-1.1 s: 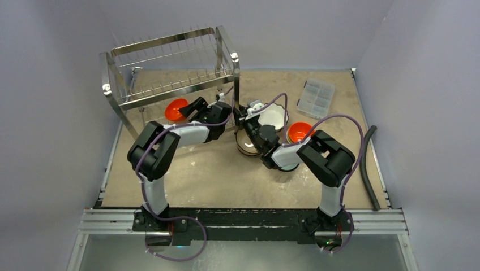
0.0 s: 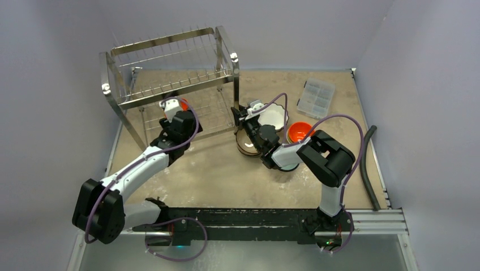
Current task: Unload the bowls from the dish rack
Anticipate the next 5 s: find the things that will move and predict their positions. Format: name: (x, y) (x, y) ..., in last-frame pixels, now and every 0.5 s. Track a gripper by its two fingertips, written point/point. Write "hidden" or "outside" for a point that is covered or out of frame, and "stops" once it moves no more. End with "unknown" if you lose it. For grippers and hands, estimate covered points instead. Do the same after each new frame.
orange bowl: (177, 109) (177, 109) (177, 109) (179, 109) (180, 109) (182, 113) (192, 123) (202, 133) (206, 137) (211, 141) (211, 142)
robot's left gripper: (178, 128)/(194, 122) (170, 120)/(178, 107) (175, 123)/(178, 109) (176, 122)/(177, 117) (176, 120)/(176, 119) (175, 124)/(175, 123) (186, 131)/(186, 131) (194, 140)/(194, 140) (195, 140)/(196, 140) (202, 143)/(202, 143) (200, 142)/(201, 142)
robot's right gripper: (232, 106)/(236, 105) (231, 107)/(235, 105) (231, 107)/(235, 105) (231, 107)/(235, 105) (231, 107)/(235, 105) (231, 107)/(234, 105) (231, 107)/(234, 105) (230, 107)/(233, 105) (228, 110)/(235, 107) (230, 113)/(242, 107) (221, 128)/(232, 123)

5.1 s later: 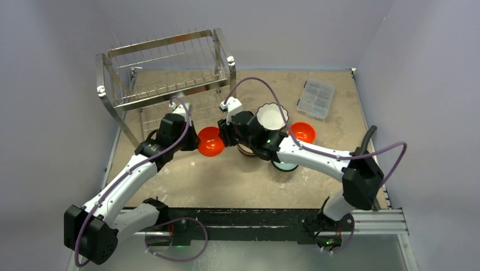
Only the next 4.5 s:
orange bowl: (211, 141) (214, 146) (217, 151) (246, 134) (280, 118) (303, 126) (301, 131) stops
robot's left gripper: (199, 141)/(200, 141) (200, 145)/(202, 145) (188, 135)/(203, 137) (173, 130)/(193, 134) (148, 131)/(172, 133) (139, 133)/(164, 133) (138, 134)/(162, 133) (137, 135)/(162, 134) (135, 136)/(160, 135) (107, 146)/(133, 142)
robot's right gripper: (219, 134)/(227, 130) (224, 135)/(224, 135) (228, 141)/(228, 141) (261, 120)/(261, 120) (295, 116)/(295, 116) (317, 128)/(317, 128) (313, 134)/(314, 134) (309, 132)/(320, 135) (318, 116)/(339, 124) (331, 115)/(356, 122)

